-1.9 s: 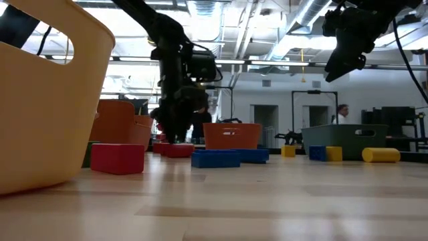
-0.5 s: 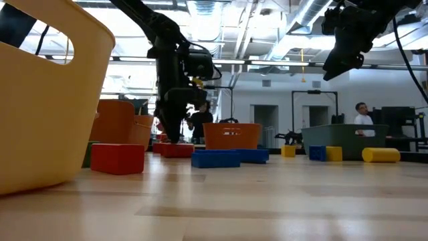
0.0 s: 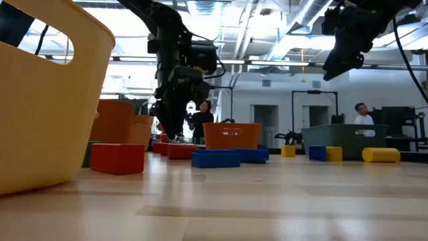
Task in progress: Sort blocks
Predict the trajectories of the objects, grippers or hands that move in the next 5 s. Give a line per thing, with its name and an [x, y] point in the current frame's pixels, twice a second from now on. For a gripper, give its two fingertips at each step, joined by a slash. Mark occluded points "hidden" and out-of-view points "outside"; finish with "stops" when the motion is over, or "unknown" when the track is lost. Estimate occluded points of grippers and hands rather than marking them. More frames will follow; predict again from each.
red rectangular block: [183, 152] [186, 152] [190, 146] [187, 99] [194, 86] [213, 110] [224, 125] hidden hidden hidden hidden
robot's left gripper: [170, 139]/[176, 133] [176, 156]/[186, 154] [181, 158]/[185, 157] [185, 108]/[190, 103] [203, 71]/[208, 63] [221, 112]/[226, 108] [219, 130]/[224, 127] [228, 119]/[235, 115] [181, 113]/[185, 111] [172, 118]/[167, 116] [180, 129]/[174, 130]
robot's right gripper: [323, 70]/[325, 80] [323, 70]/[325, 80] [324, 70]/[325, 80] [321, 69]/[322, 78] [302, 62]/[303, 72] [293, 48]/[297, 59] [296, 51]/[300, 62] [296, 53]/[300, 63] [300, 57]/[304, 67] stops

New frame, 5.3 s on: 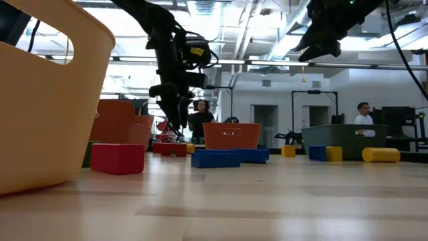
red arch block: [174, 150] [172, 150] [166, 137] [167, 85] [171, 58] hidden hidden hidden hidden hidden hidden
robot's left gripper: [184, 128]/[178, 130] [178, 147]/[171, 150] [166, 149]/[163, 149] [168, 84]/[166, 78] [198, 70]/[198, 64] [233, 110]/[237, 106] [230, 137]/[236, 135] [224, 96]/[229, 93] [184, 116]/[187, 115] [183, 112]/[188, 109] [209, 97]/[208, 89]

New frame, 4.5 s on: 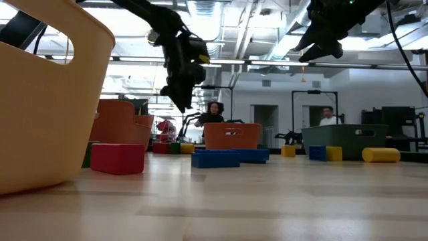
blue studded brick: [215, 159] [215, 159] [215, 159] [215, 159] [215, 159] [215, 159] [225, 138] [236, 90] [246, 59] [258, 44] [268, 37]
robot's left gripper: [183, 112]/[188, 109] [209, 97]/[208, 89] [206, 89]/[204, 81] [205, 97]/[208, 87] [222, 141]/[240, 133] [213, 166]/[226, 169] [220, 155]/[227, 154] [242, 82]/[247, 83] [247, 58]/[253, 60] [261, 40]/[267, 42] [270, 30]/[277, 31]
robot's right gripper: [295, 50]/[300, 62] [297, 54]/[303, 65] [290, 50]/[299, 64] [289, 47]/[299, 62] [300, 30]/[303, 44] [313, 19]/[313, 33] [313, 20]/[314, 35] [293, 20]/[297, 41] [268, 30]/[275, 50] [261, 27]/[267, 49] [261, 29]/[265, 45]

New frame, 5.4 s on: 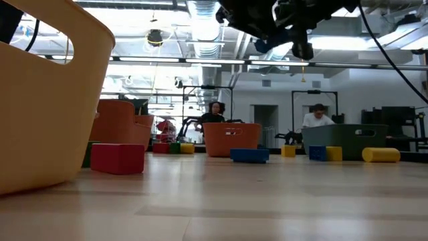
blue studded brick: [273, 41] [298, 60] [323, 85] [342, 108] [337, 122] stops
robot's left gripper: [263, 34]/[276, 34] [229, 50]/[247, 50] [210, 72]/[223, 75] [215, 70]/[230, 69] [247, 53]/[261, 41] [230, 46]/[243, 36] [204, 46]/[215, 39] [196, 48]/[206, 38] [211, 56]/[221, 47] [196, 72]/[193, 58] [127, 71]/[114, 47]
robot's right gripper: [265, 37]/[267, 44] [293, 59]/[295, 65] [334, 89]/[338, 92] [339, 111]/[343, 113] [334, 135]/[340, 138] [323, 92]/[331, 98] [304, 56]/[308, 68] [311, 23]/[305, 45] [318, 20]/[310, 43] [318, 27]/[319, 54] [321, 18]/[323, 47]

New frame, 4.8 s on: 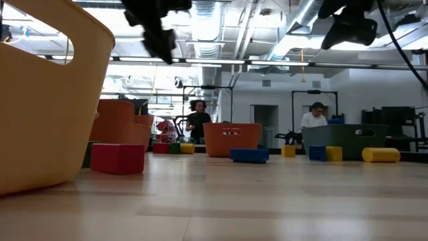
green block: [87, 155] [87, 155] [87, 155] [87, 155] [87, 155] hidden [138, 120] [131, 95] hidden hidden hidden
robot's left gripper: [170, 62]/[161, 40] [107, 91]/[92, 70] [96, 122]/[87, 113] [92, 142]/[90, 135] [87, 160]/[79, 157] [100, 157]/[97, 156] [123, 136]/[123, 133] [132, 89]/[139, 86] [100, 115]/[107, 116] [103, 123]/[112, 124] [132, 75]/[129, 68]
robot's right gripper: [321, 19]/[325, 49] [315, 21]/[317, 47] [324, 14]/[322, 43] [323, 12]/[322, 42] [319, 12]/[318, 41] [315, 7]/[315, 36] [315, 8]/[315, 37] [314, 7]/[314, 35] [309, 3]/[310, 32] [307, 3]/[309, 33] [304, 10]/[305, 36]

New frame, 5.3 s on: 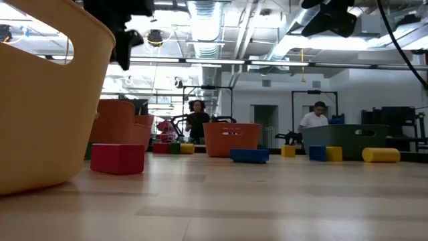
robot's left gripper: [126, 72]/[113, 64] [112, 118]/[93, 116] [104, 126]/[80, 123] [95, 144]/[71, 142] [89, 146]/[80, 146] [146, 99]/[149, 98] [111, 114]/[115, 114] [115, 116]/[124, 115] [161, 97]/[169, 94] [193, 71]/[199, 66] [199, 66]/[207, 59]
robot's right gripper: [304, 10]/[304, 36] [301, 4]/[302, 32] outside/[298, 27] outside/[298, 27] outside/[298, 28] [294, 2]/[296, 29] outside/[294, 27] outside/[301, 29] [297, 7]/[300, 35] outside/[411, 85] outside

